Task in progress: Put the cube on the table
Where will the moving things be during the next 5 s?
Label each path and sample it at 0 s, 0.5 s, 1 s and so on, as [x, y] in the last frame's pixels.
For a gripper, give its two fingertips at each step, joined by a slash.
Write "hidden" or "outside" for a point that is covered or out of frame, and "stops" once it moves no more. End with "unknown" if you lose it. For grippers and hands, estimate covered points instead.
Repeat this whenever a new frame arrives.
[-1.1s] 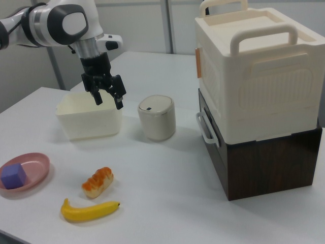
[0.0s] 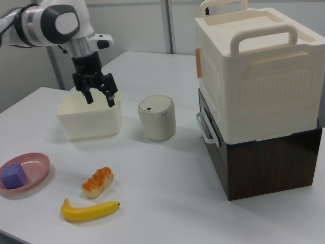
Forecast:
purple cube: [14, 176] [14, 176] [14, 176] [14, 176] [14, 176] [14, 174] [28, 161] [70, 135] [120, 137] [137, 145] [155, 153]
black robot gripper: [90, 102]/[111, 106] [55, 112]/[79, 113] [25, 128]/[48, 127] [1, 151]/[21, 149] [0, 165]/[21, 163] [2, 168]/[21, 167] [17, 158]/[34, 158] [59, 132]/[75, 133] [109, 132]/[124, 135] [106, 114]/[123, 118] [102, 95]/[123, 100]

